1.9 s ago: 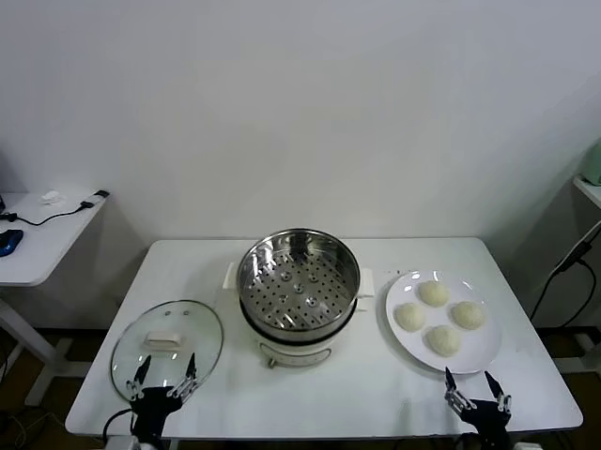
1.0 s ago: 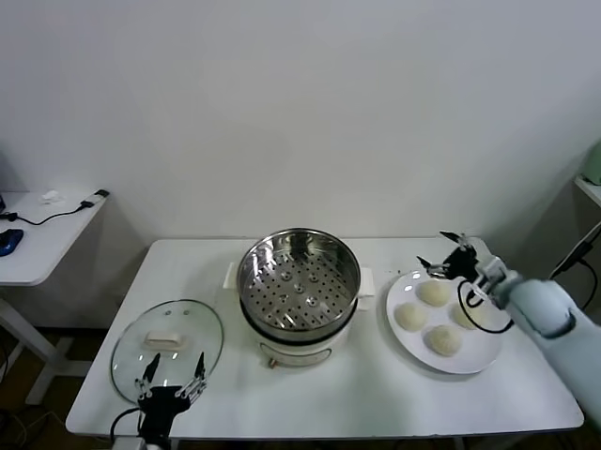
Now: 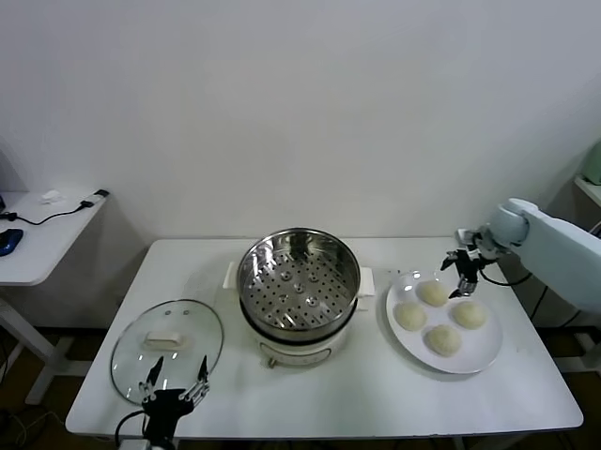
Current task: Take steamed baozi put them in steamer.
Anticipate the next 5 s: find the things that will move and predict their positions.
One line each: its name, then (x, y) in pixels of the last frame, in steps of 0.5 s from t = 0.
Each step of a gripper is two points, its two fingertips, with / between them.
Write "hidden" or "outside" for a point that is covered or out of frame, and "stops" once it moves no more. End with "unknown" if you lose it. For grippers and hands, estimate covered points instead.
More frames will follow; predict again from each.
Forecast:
white baozi: (433, 293) (433, 293) (431, 292) (386, 282) (341, 271) (304, 263) (302, 262) stops
robot's left gripper: (161, 358)/(203, 357) (162, 360)/(204, 358) (163, 361)/(205, 359) (170, 362)/(212, 361) (175, 364)/(217, 363) (179, 364)/(221, 364) (177, 363)/(219, 362) (176, 363)/(218, 362) (178, 363)/(220, 363) (173, 359)/(215, 358) (170, 361)/(213, 360)
robot's right gripper: (444, 272)/(449, 300) (437, 280)/(440, 305) (436, 276)/(438, 291) (378, 210)/(386, 227) (303, 246)/(321, 255) (294, 257)/(312, 261) (293, 255)/(313, 259) (286, 248)/(318, 256) (306, 225)/(339, 240) (388, 236)/(416, 265) (423, 271)/(436, 304)

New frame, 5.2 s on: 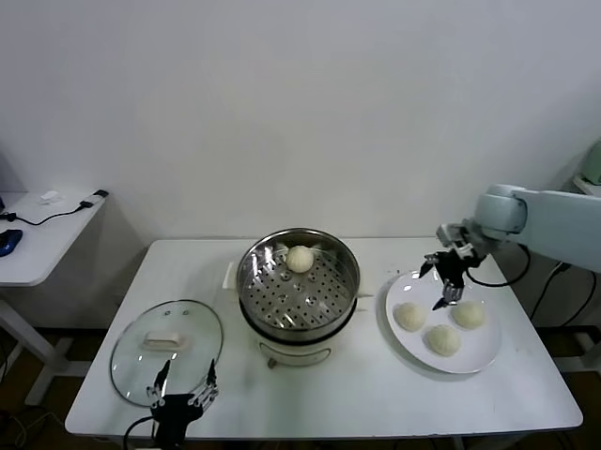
white baozi: (409, 317) (409, 317) (410, 313) (411, 292) (413, 272) (338, 247) (285, 262) (274, 275) (266, 285) stops
robot's right gripper: (423, 282)/(434, 314) (415, 293)/(421, 324) (413, 301)/(417, 329) (416, 302)/(420, 320) (401, 249)/(404, 268) (325, 242)/(327, 262) (283, 255)/(284, 275) (273, 272)/(274, 291) (269, 260)/(273, 293) (338, 225)/(347, 258) (436, 274)/(447, 308)

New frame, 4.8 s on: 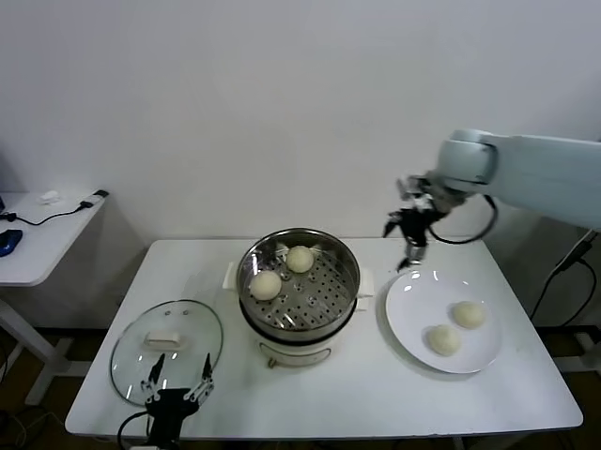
white baozi: (443, 340) (443, 340) (443, 340) (442, 340) (443, 319) (397, 272) (342, 272) (304, 307) (294, 316) stops
robot's right gripper: (410, 248)/(421, 282) (450, 299)/(460, 334) (452, 316)/(459, 350) (445, 323)/(451, 356) (445, 310)/(452, 337) (383, 237)/(400, 263) (307, 276)/(336, 291) (284, 308)/(315, 316) (276, 313)/(313, 320) (285, 281)/(323, 292) (383, 223)/(412, 249)

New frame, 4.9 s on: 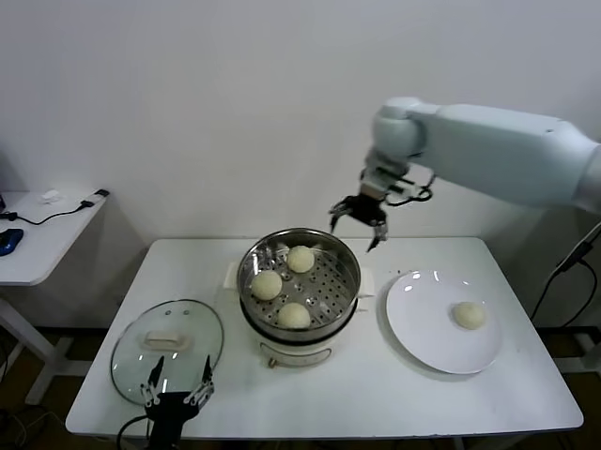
white baozi: (468, 315) (468, 315) (468, 315) (468, 311) (468, 307) (458, 302) (408, 290) (358, 279) (328, 275) (326, 281) (325, 286)
robot's right gripper: (356, 225)/(388, 248) (454, 254)/(473, 285) (474, 288)/(485, 319) (469, 297)/(476, 327) (470, 298)/(475, 324) (462, 279)/(469, 304) (392, 234)/(400, 260) (334, 250)/(341, 278) (331, 264)/(336, 291) (329, 270)/(334, 297) (325, 257)/(330, 290)

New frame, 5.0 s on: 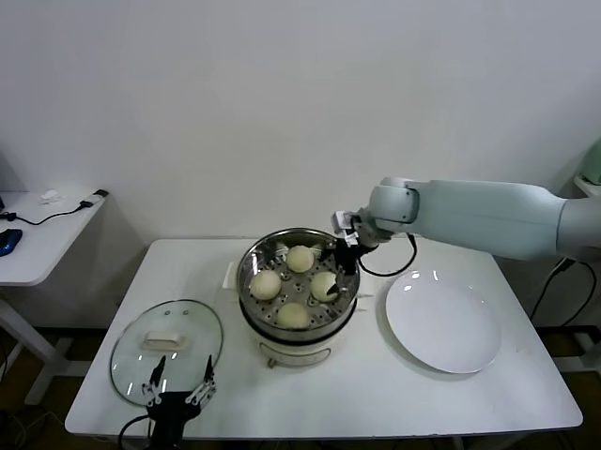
glass lid with white handle: (166, 352) (166, 352) (166, 352) (166, 352) (166, 352) (166, 352) (166, 352) (166, 352) (166, 352) (161, 353) (158, 319)
robot's left gripper: (163, 357)/(208, 356) (156, 347)/(201, 345) (141, 325)/(186, 323) (130, 320)/(177, 323) (124, 331)/(158, 343) (138, 339)/(156, 355) (146, 329)/(159, 346) (145, 320)/(156, 337) (151, 327)/(154, 334) (149, 330)/(150, 332) (119, 300)/(120, 302)
robot's right gripper: (325, 257)/(330, 290) (341, 181)/(328, 211) (419, 182)/(389, 202) (482, 270)/(447, 277) (492, 325)/(454, 323) (498, 340)/(458, 336) (496, 349)/(457, 344) (494, 354)/(454, 349) stops

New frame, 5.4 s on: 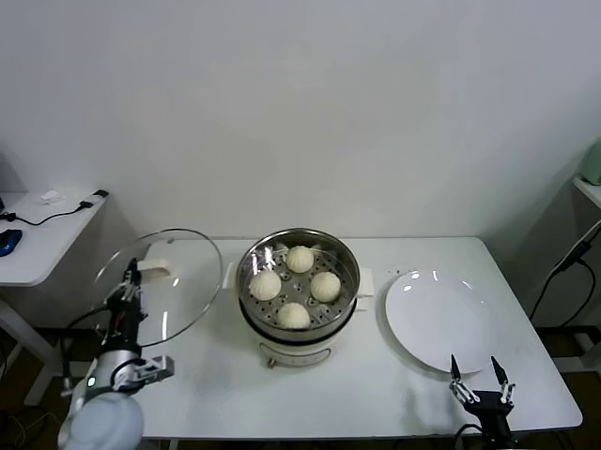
glass lid with white handle: (157, 288) (226, 279) (288, 274) (306, 274) (298, 278) stops
robot's left gripper: (133, 261)/(135, 263) (208, 250)/(210, 252) (270, 241)/(271, 244) (294, 242)/(295, 244) (283, 245)/(283, 247) (279, 248)/(280, 251) (278, 251)/(279, 254) (284, 242)/(290, 261) (265, 242)/(289, 270) (142, 257)/(186, 268) (104, 304)/(148, 305)

